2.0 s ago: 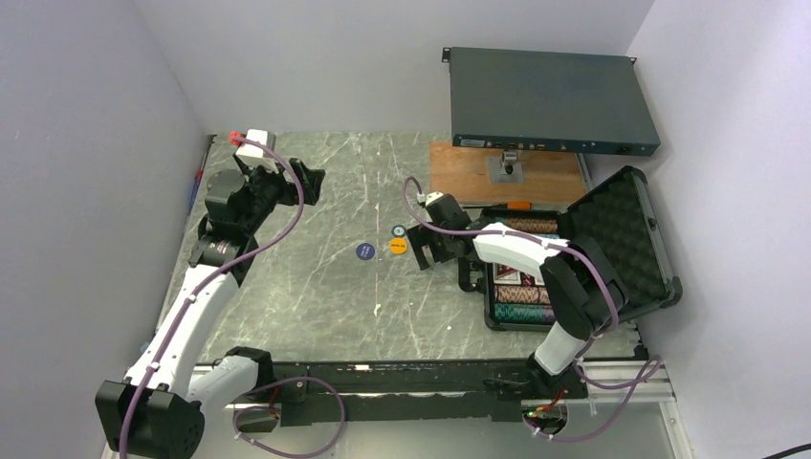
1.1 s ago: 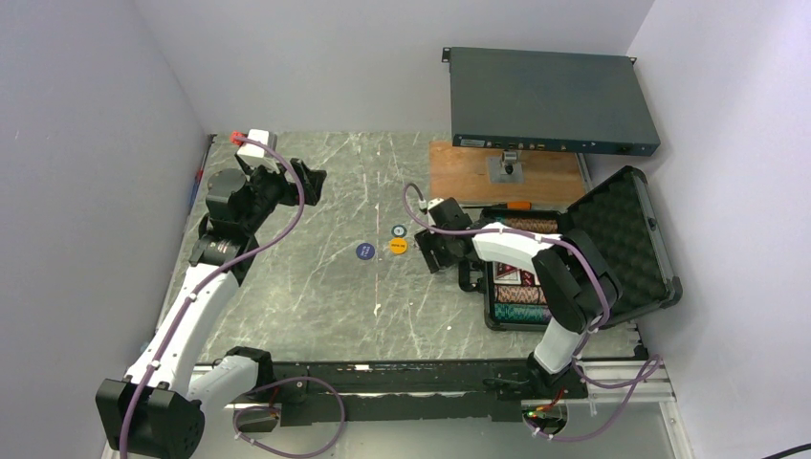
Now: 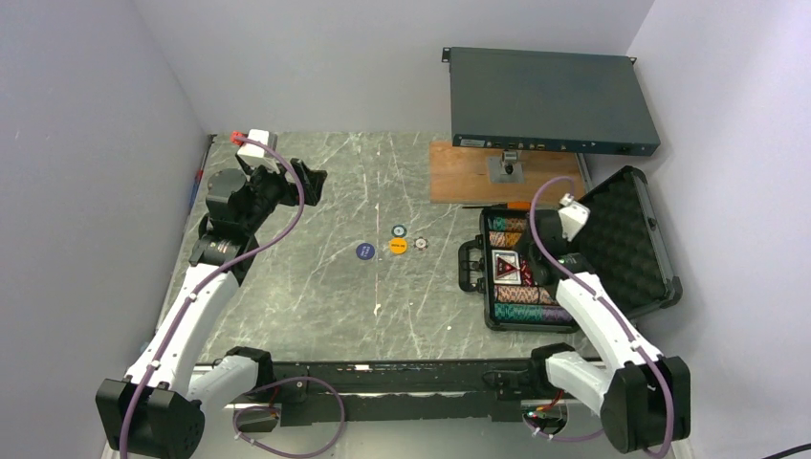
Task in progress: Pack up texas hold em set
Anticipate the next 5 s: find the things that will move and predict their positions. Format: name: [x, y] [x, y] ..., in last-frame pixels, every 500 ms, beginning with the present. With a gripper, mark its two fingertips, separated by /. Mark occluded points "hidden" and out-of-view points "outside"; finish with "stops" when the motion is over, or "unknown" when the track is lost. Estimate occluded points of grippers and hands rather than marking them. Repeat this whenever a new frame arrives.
robot's right gripper: [527, 242]/[546, 253] [547, 258]/[563, 273] [542, 254]/[558, 268] [531, 235]/[562, 257] [416, 245]/[449, 238] [385, 254]/[408, 245] [385, 251]/[408, 242] [388, 249]/[411, 240] [387, 248]/[408, 240] stops

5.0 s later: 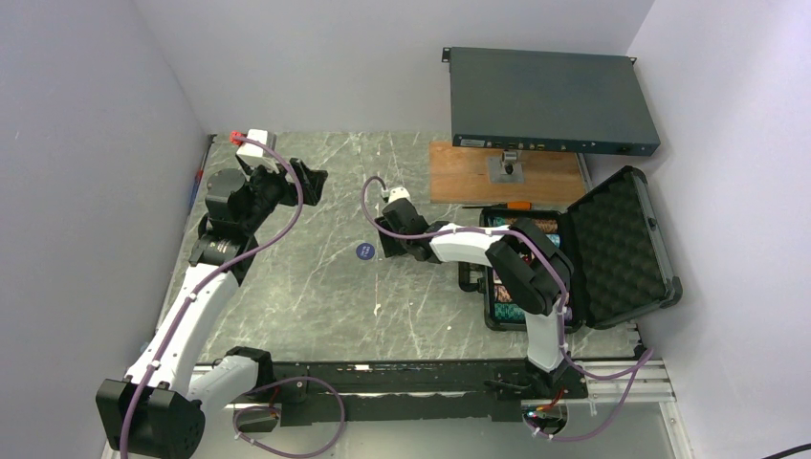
robot's right gripper: [387, 245]/[404, 239] [388, 247]/[404, 241] [392, 248]/[405, 243] [422, 228]/[437, 225] [522, 244]/[537, 251] [530, 269]/[543, 278] [533, 266]/[545, 276] [538, 266]/[551, 276] [511, 249]/[543, 264] [387, 257]/[418, 246] [344, 264]/[372, 248]

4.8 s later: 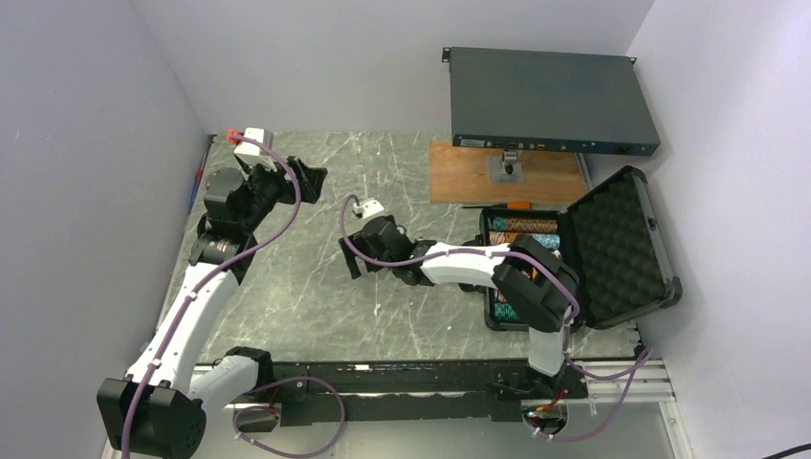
robot's right gripper: [348, 262]/[378, 247] [351, 265]/[375, 252] [353, 261]/[375, 251] [354, 254]/[372, 246] [356, 252]/[370, 247] [356, 250]/[373, 242] [333, 261]/[357, 245] [336, 263]/[354, 250] stops

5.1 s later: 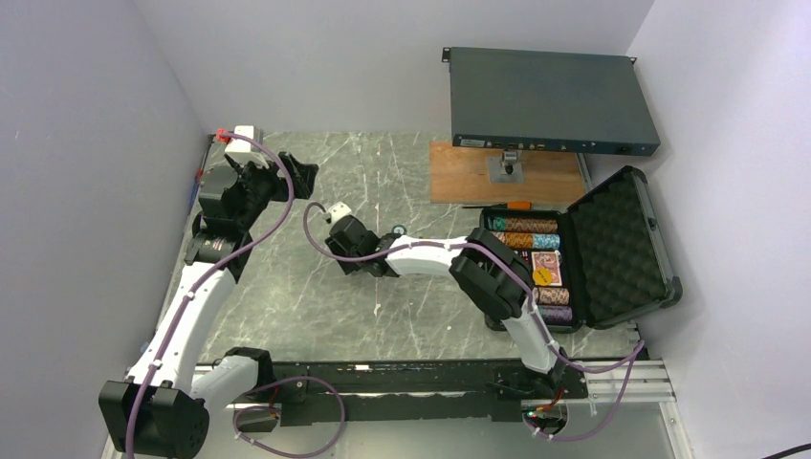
robot's right gripper: [345, 261]/[357, 252] [373, 261]/[386, 253] [406, 245]/[420, 238] [500, 241]/[516, 245] [532, 267]/[545, 276] [539, 270]/[552, 281] [534, 264]/[558, 283] [469, 243]/[505, 246] [409, 245]/[440, 237] [405, 246]/[431, 239] [407, 245]/[431, 239]

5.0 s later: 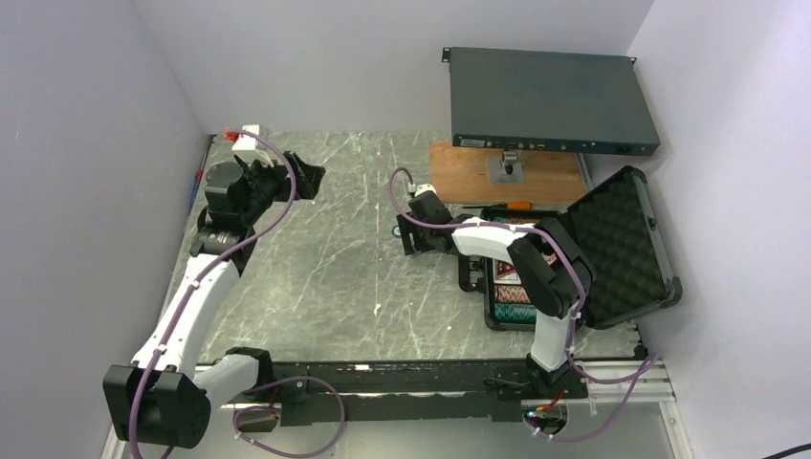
robot's left gripper: [290, 167]/[323, 168] [293, 169]/[325, 170] [297, 171]/[328, 172] [349, 200]/[378, 199] [386, 236]/[412, 239] [390, 245]/[413, 245] [393, 246]/[412, 246] [394, 247]/[411, 247] [398, 248]/[411, 248] [397, 251]/[409, 252] [391, 240]/[403, 242]
robot's right gripper: [407, 245]/[431, 239] [411, 245]/[425, 241] [385, 271]/[400, 264] [425, 246]/[462, 242] [463, 248]/[502, 251] [466, 255]/[505, 257] stops

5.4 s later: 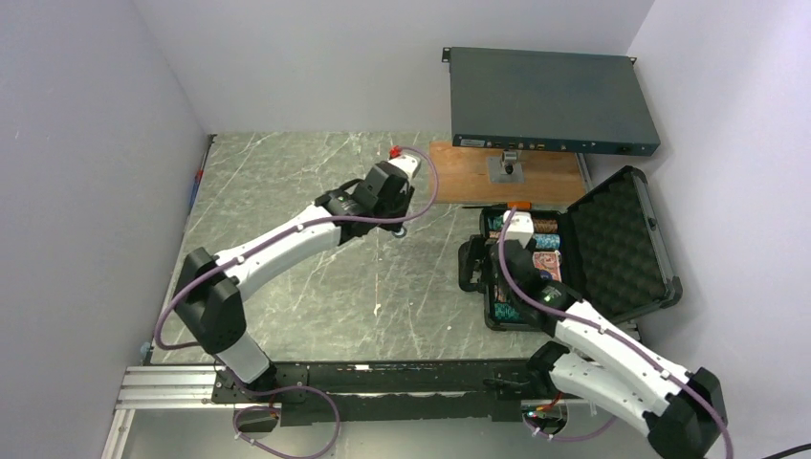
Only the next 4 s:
robot's left gripper: [388, 212]/[400, 217] [384, 224]/[394, 232] [409, 243]/[417, 253] [417, 253]/[424, 264] [419, 257]/[426, 268] [401, 216]/[425, 247] [390, 212]/[418, 241] stops
robot's right gripper: [467, 256]/[503, 258] [443, 233]/[467, 238] [426, 239]/[439, 247] [419, 254]/[426, 260] [420, 262]/[420, 262] [488, 258]/[488, 258] [500, 283]/[500, 283] [498, 288]/[498, 288] [490, 280]/[506, 280]

